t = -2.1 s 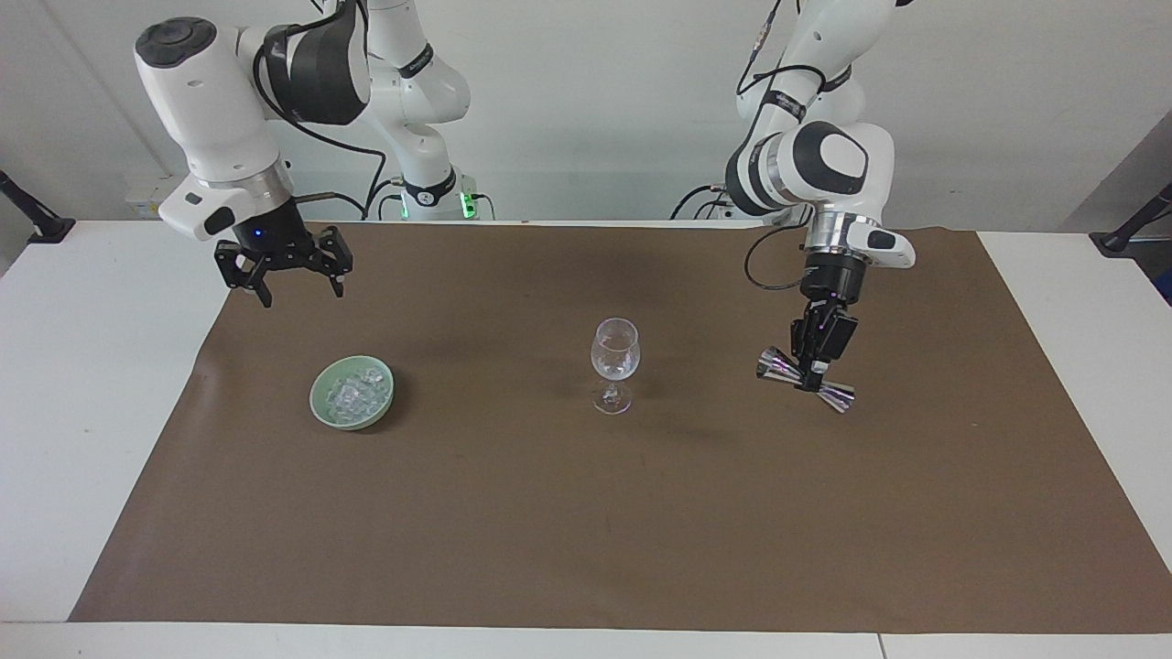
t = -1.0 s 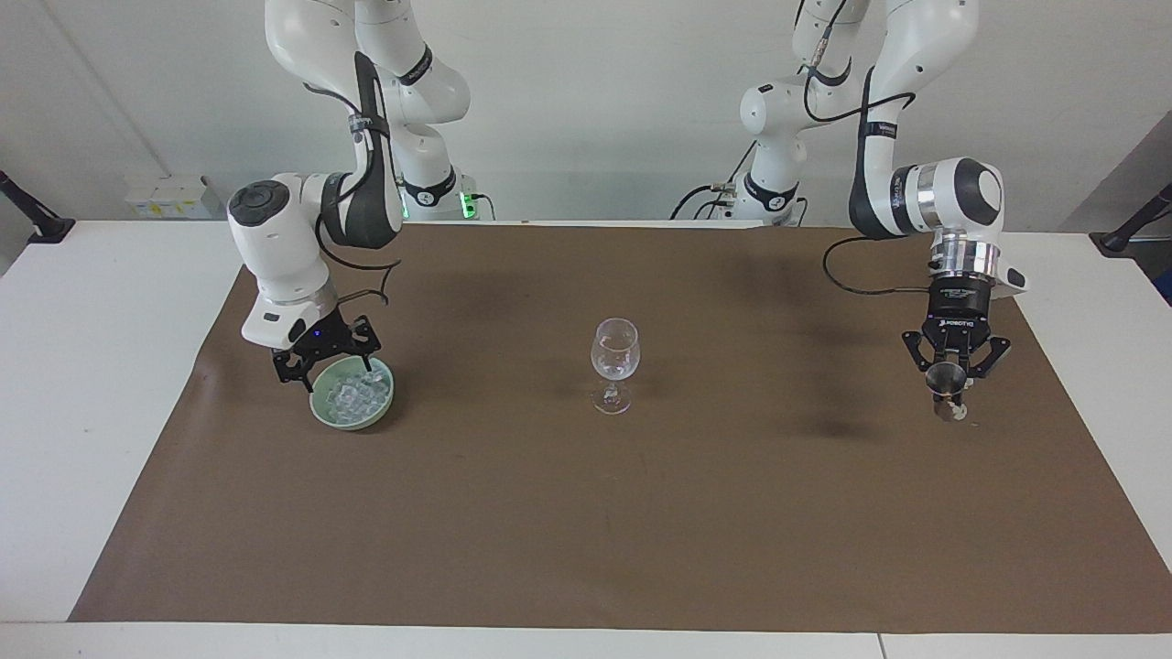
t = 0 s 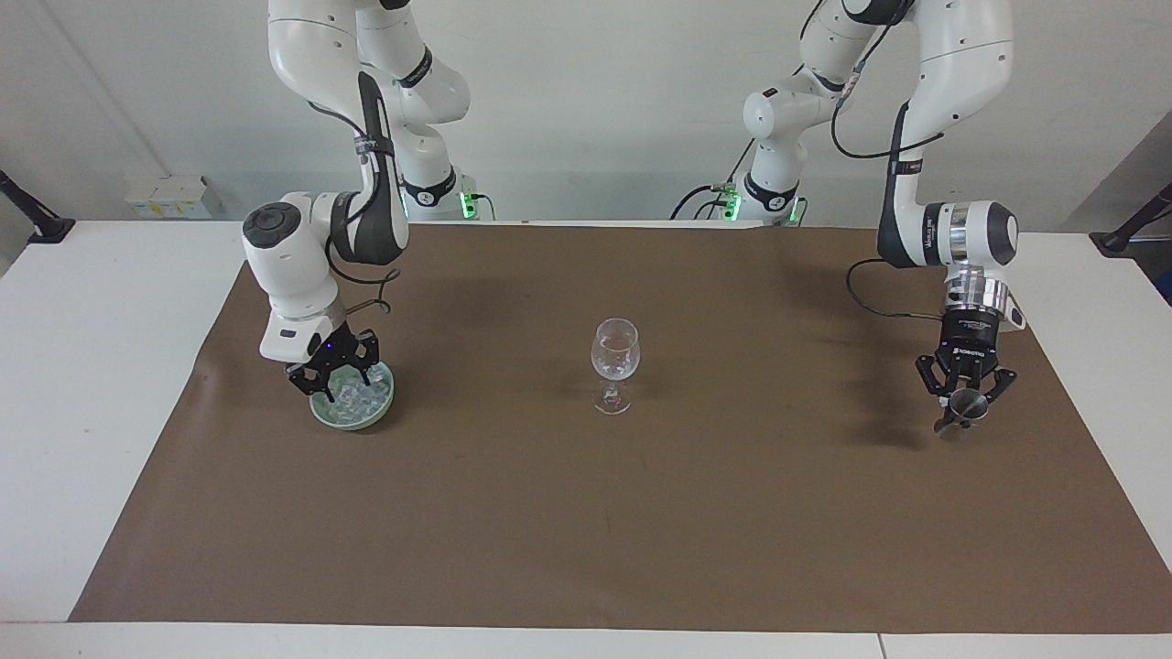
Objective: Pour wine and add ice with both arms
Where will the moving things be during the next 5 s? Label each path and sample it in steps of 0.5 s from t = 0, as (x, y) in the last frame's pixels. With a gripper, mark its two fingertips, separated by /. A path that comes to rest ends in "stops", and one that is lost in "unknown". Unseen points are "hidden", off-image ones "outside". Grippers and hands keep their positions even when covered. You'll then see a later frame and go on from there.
metal jigger: (965, 408) (969, 419) (970, 427) (969, 435) (969, 440) stops
clear ice cube: (350, 392) (350, 392) (348, 390) (349, 380) (382, 353) (432, 323) (512, 312) (579, 314) (605, 319) (613, 330) (614, 339)
robot's left gripper: (967, 426)/(952, 423) (972, 436)/(957, 432) (976, 442)/(962, 439) (973, 448)/(959, 445) stops
robot's right gripper: (331, 399)/(365, 383) (337, 397)/(360, 387) (338, 397)/(356, 388) (335, 382)/(355, 376) (366, 350)/(387, 348) (424, 320)/(445, 319) (503, 309)/(524, 309) (577, 312)/(597, 312) (597, 317)/(617, 316) (606, 330)/(626, 328) (605, 330)/(627, 329)

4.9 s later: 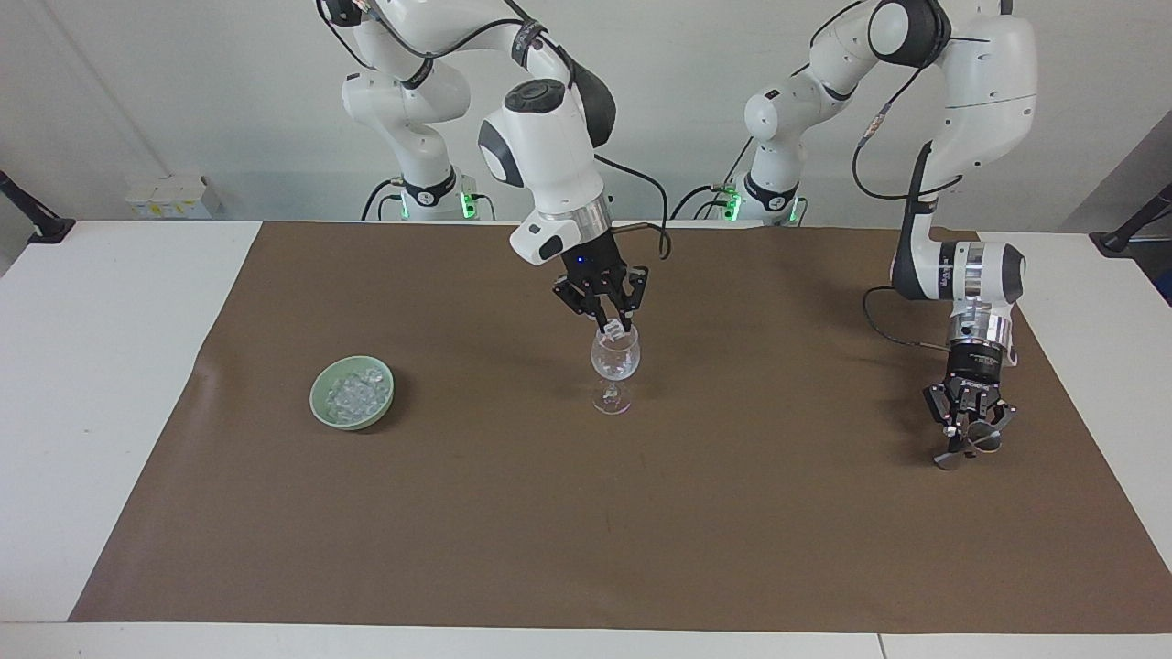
clear ice cube: (613, 331) (615, 362) stops
robot's left gripper: (972, 457)/(958, 453) (975, 457)/(956, 452) (983, 458)/(951, 449) (995, 457)/(949, 445) (1012, 453)/(951, 437) (1037, 438)/(971, 425) (1020, 427)/(947, 413) (993, 415)/(924, 396) (955, 402)/(918, 381) (923, 363)/(939, 337) (912, 302)/(958, 281)
robot's right gripper: (606, 330)/(626, 329) (602, 327)/(637, 325) (569, 334)/(627, 332) (500, 342)/(560, 344) (411, 322)/(473, 330) (341, 292)/(404, 302) (298, 265)/(362, 273) (256, 233)/(322, 239) (260, 233)/(325, 240) (274, 225)/(338, 229) (275, 225)/(338, 230)

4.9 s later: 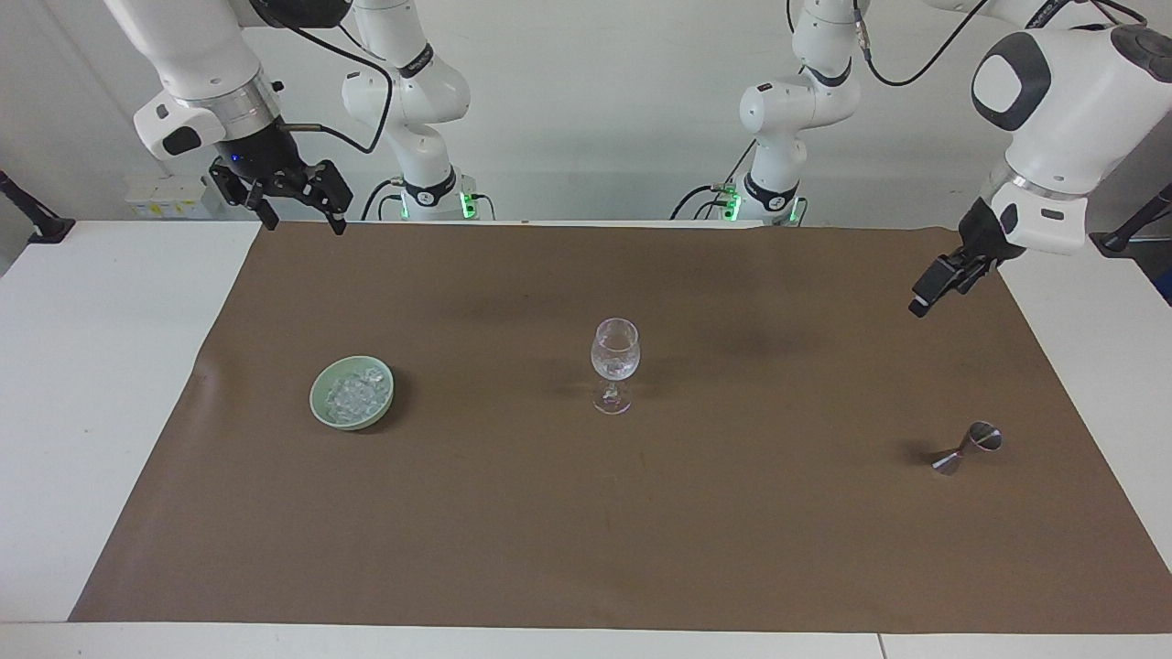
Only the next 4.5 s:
robot's left gripper: (919, 313)/(958, 291) (892, 270)/(951, 253) (898, 261)/(957, 244) (903, 257)/(963, 246) (901, 253)/(961, 243) (897, 252)/(957, 242) (895, 256)/(958, 254) (892, 256)/(956, 255) stops

